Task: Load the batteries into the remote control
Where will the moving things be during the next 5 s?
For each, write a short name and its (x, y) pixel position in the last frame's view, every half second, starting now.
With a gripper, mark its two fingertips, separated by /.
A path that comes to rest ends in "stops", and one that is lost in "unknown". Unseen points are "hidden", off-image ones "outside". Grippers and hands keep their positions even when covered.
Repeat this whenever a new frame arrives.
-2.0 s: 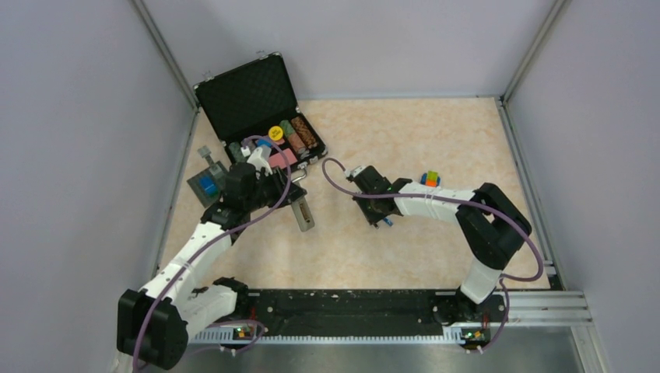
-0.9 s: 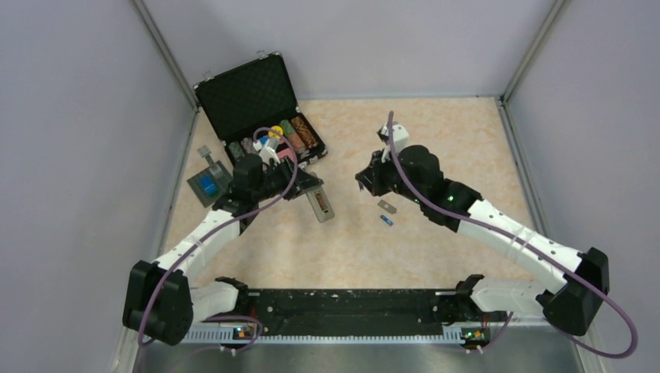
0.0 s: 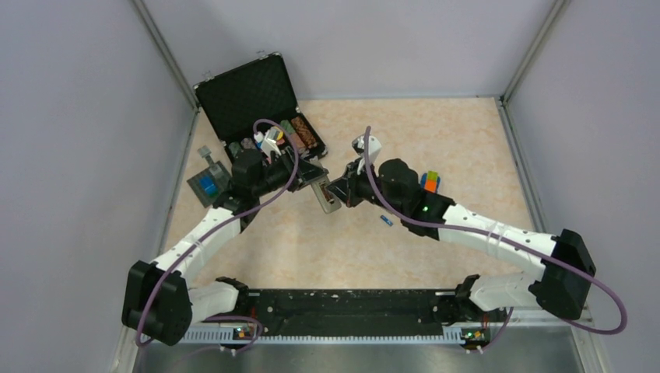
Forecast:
robot's right gripper: (327, 185)/(328, 184) (328, 182)/(329, 182) (327, 184)/(328, 184) (327, 185)/(328, 185) (327, 189)/(328, 189) (324, 191)/(327, 189) (321, 194)/(334, 187) (329, 170)/(353, 170) (328, 173)/(344, 197) (329, 175)/(339, 203) (324, 168)/(331, 196)

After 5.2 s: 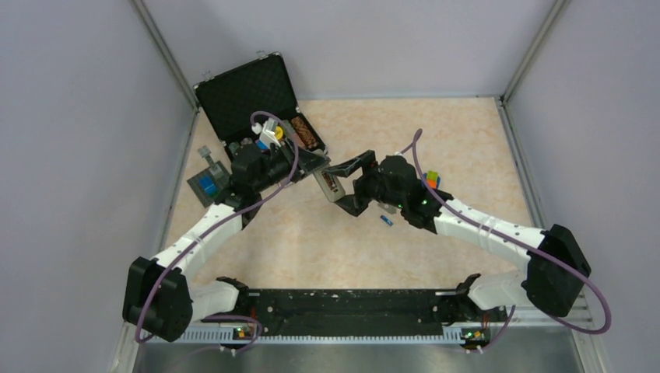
robot's right gripper: (325, 170)/(331, 196) (325, 169)/(330, 196) (327, 175)/(330, 196) (327, 175)/(329, 195) (326, 174)/(328, 194) (324, 172)/(325, 188) (326, 168)/(330, 194) (330, 167)/(333, 194) (331, 171)/(344, 181) (330, 181)/(343, 174) (328, 187)/(339, 181)

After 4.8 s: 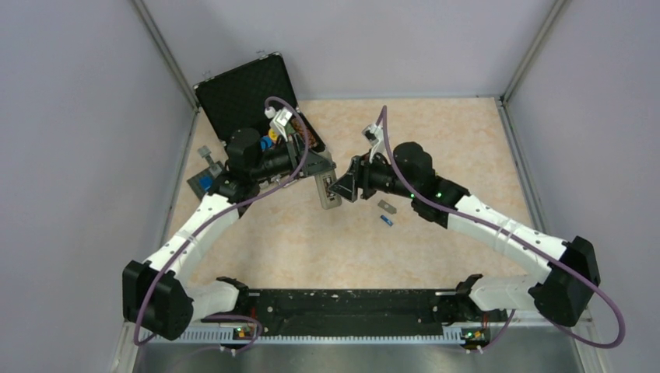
grey remote control: (327, 181) (327, 179) (326, 178) (326, 176) (320, 179) (306, 183) (294, 179) (293, 178) (291, 181) (290, 188) (289, 191)
dark battery: (330, 186) (330, 184) (329, 183) (330, 181) (324, 183) (309, 186) (299, 182) (297, 181) (295, 184) (295, 190) (293, 193)
blue battery: (387, 221) (387, 221) (387, 221) (387, 221) (387, 221) (387, 221) (388, 221) (388, 222) (387, 229) (393, 239) (395, 237)
robot's left gripper: (332, 164)/(335, 164) (332, 162)/(335, 161) (333, 160)/(335, 160) (331, 158)/(334, 158) (327, 160)/(329, 160) (305, 164)/(308, 162) (291, 158)/(294, 156) (290, 158)/(292, 155) (289, 162)/(291, 159) (288, 170)/(291, 168) (286, 171)/(289, 170)
robot's right gripper: (329, 186)/(340, 180) (329, 183)/(334, 180) (326, 183)/(340, 177) (336, 170)/(351, 164) (345, 175)/(358, 172) (380, 211)/(392, 209) (383, 212)/(390, 210) (383, 216)/(389, 214) (388, 220)/(388, 220) (401, 234)/(401, 235) (401, 217)/(409, 230)

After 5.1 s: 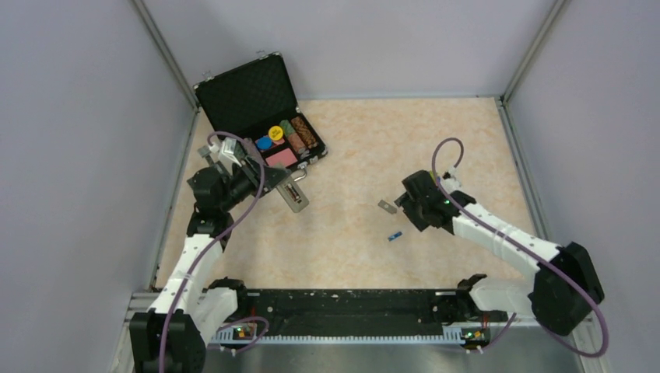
grey remote control: (289, 192) (288, 191) (286, 188) (284, 185) (284, 184) (283, 183) (282, 183) (280, 180) (278, 178) stops
dark battery: (293, 194) (292, 193) (290, 190) (288, 187) (288, 186) (287, 185) (286, 185) (284, 182) (282, 180) stops
robot's left gripper: (287, 172)/(289, 170) (287, 175)/(290, 173) (284, 171)/(287, 169) (281, 168)/(284, 165) (281, 167)/(284, 165) (280, 167)/(283, 164) (278, 166)/(281, 163) (276, 164)/(279, 161) (274, 161)/(276, 158) stops
robot's right gripper: (400, 203)/(412, 217) (388, 205)/(404, 194) (395, 235)/(402, 217) (397, 235)/(401, 219) (395, 238)/(397, 222) (388, 240)/(389, 225) (379, 234)/(378, 220) (372, 236)/(370, 221) (361, 239)/(356, 226) (358, 239)/(356, 235) (357, 244)/(357, 242)

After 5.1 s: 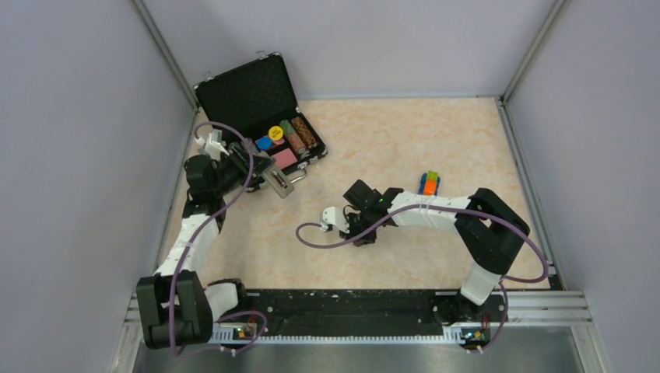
grey remote control: (274, 178) (274, 183) (273, 185) (274, 186) (277, 187) (310, 193) (340, 192) (352, 194) (355, 197) stops
dark battery: (278, 180) (278, 185) (278, 188) (279, 188) (282, 189) (314, 196) (343, 195) (354, 197) (357, 200) stops
blue battery: hidden (362, 229) (363, 228) (366, 228) (369, 230) (356, 212) stops
robot's left gripper: (271, 161)/(273, 158) (269, 164)/(272, 162) (270, 168)/(273, 166) (270, 168)/(273, 166) (274, 170)/(276, 168) (315, 178)/(316, 176) (347, 175)/(346, 172) (360, 179)/(360, 176) (362, 181)/(361, 178) (361, 187)/(361, 184) (361, 188)/(361, 185)
robot's right gripper: (357, 244)/(356, 243) (358, 227)/(359, 226) (361, 223)/(367, 220) (366, 225)/(369, 223) (368, 227)/(369, 226) (351, 198)/(352, 197) (349, 207)/(350, 207) (356, 205)/(357, 205) stops

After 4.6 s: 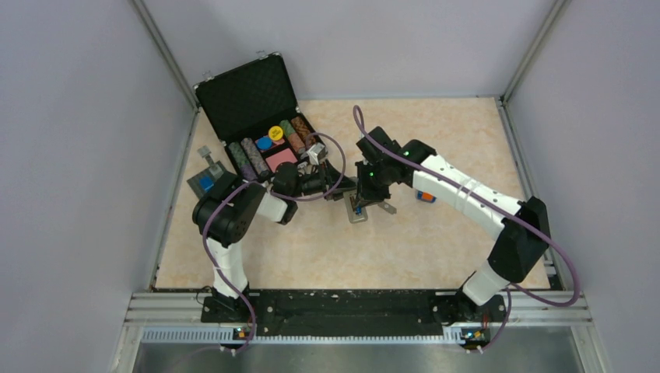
robot's right gripper: (357, 205)/(359, 205) (355, 205)/(358, 205) (353, 200)/(361, 200) (371, 212)/(373, 210) (362, 207)/(363, 204) (359, 213)/(359, 212) (358, 210)/(359, 210) (357, 206)/(357, 206) (355, 206)/(355, 206) stops

